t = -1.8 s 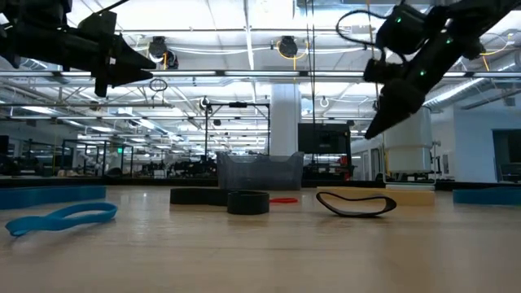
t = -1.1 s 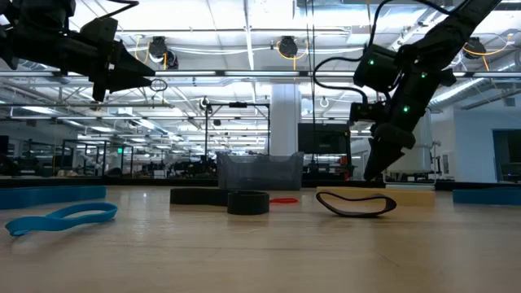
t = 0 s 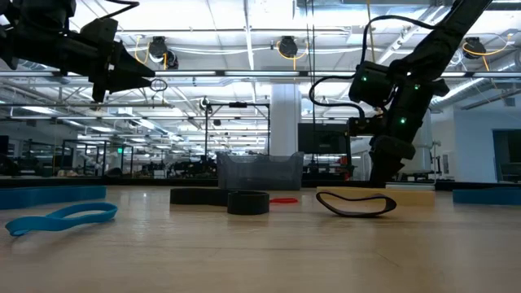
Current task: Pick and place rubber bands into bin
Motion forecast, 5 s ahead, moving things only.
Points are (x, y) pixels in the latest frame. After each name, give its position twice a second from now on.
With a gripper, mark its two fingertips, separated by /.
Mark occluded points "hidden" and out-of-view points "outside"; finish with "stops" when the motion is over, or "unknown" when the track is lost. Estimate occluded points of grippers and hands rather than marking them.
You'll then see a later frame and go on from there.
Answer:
small orange rubber band: hidden (367, 174) (344, 122) (326, 41) (291, 52) (267, 115) (269, 160) (278, 160) (278, 160) (278, 160) hidden
robot's right gripper: (376, 189)/(376, 188) (373, 184)/(373, 184) (342, 97)/(343, 97) (330, 17)/(330, 17) (286, 39)/(286, 39) (273, 107)/(273, 107) (277, 149)/(277, 149) (285, 152)/(285, 152) stops

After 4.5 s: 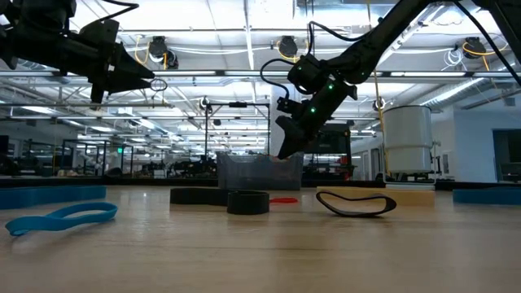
thin red rubber band: hidden hidden hidden hidden hidden hidden hidden hidden (392, 182) (353, 87) (316, 31)
robot's right gripper: (286, 153)/(286, 153) (284, 150)/(288, 150) (306, 84)/(308, 85) (353, 79)/(353, 81) (397, 157)/(395, 156) (410, 184)/(407, 183) (413, 190)/(412, 189) (413, 189)/(413, 189) (388, 168)/(388, 168) (337, 58)/(337, 58) (318, 10)/(318, 10)

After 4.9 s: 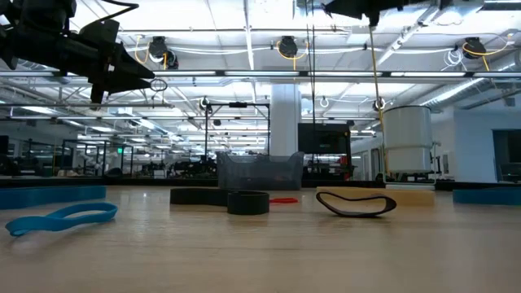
thin red rubber band: (325, 18) (292, 66) (269, 114) (269, 152) (271, 161) (271, 161) hidden hidden hidden hidden hidden
robot's right gripper: (326, 8)/(326, 8) (291, 34)/(291, 34) (273, 107)/(273, 107) (274, 143)/(274, 143) (279, 151)/(279, 151) (277, 150)/(278, 149) (276, 137)/(278, 137) (285, 53)/(286, 54) (321, 65)/(319, 66) (326, 127)/(322, 125) (342, 150)/(338, 148)

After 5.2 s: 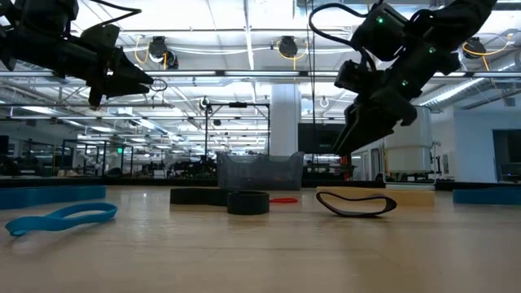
wide tan rubber band: (376, 196) (376, 196) (377, 196) (377, 196) (362, 181) (339, 132) (326, 71) (290, 57) (273, 118) (273, 137) (274, 153)
robot's right gripper: (343, 149)/(338, 148) (343, 151)/(338, 150) (348, 185)/(344, 181) (350, 191)/(348, 190) (344, 184)/(344, 184) (323, 92)/(323, 92) (322, 36)/(322, 36) (287, 32)/(287, 32) (274, 105)/(274, 105) (274, 140)/(274, 140) (274, 140)/(275, 140)

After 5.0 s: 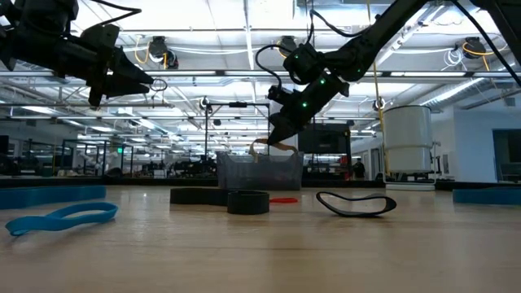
wide blue rubber band: (49, 197) (49, 197) (49, 197) (49, 197) (49, 197) (49, 197) (49, 197) (49, 197) (52, 197) (93, 157) (177, 68)
robot's left gripper: (151, 91)/(155, 82) (151, 91)/(155, 83) (156, 55)/(158, 44) (168, 42)/(170, 32) (144, 82)/(139, 75) (118, 134)/(109, 133) (105, 168)/(92, 168) (84, 190)/(69, 191) (79, 197)/(77, 197) (114, 170)/(114, 170) (178, 26)/(178, 25)
robot's right gripper: (274, 140)/(275, 140) (270, 140)/(273, 137) (274, 81)/(279, 83) (317, 32)/(318, 39) (334, 34)/(336, 42) stops

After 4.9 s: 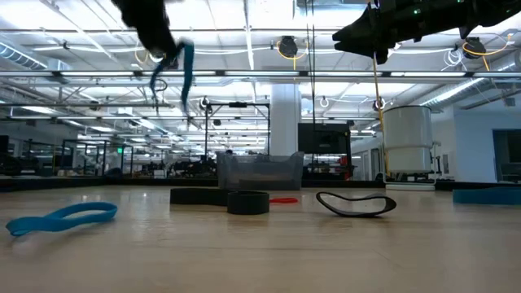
wide blue rubber band: (173, 80) (194, 23) (231, 46) (250, 116) (255, 157) (256, 163) (256, 163) hidden hidden hidden hidden
robot's left gripper: (178, 54)/(178, 53) outside (237, 16)/(237, 16) (260, 92)/(260, 91) (264, 148)/(264, 148) (263, 156)/(264, 155) (261, 154)/(266, 153) (253, 93)/(261, 88) (209, 22)/(214, 12) (184, 35)/(189, 24) (187, 47)/(191, 37)
robot's right gripper: (334, 36)/(336, 44) (334, 36)/(336, 43) (334, 36)/(336, 43) (334, 36)/(336, 43) (334, 38)/(336, 45) (335, 41)/(337, 48) (335, 41)/(337, 48) (335, 41)/(337, 48) (343, 33)/(344, 40) (417, 86)/(414, 93) (448, 141)/(441, 143)

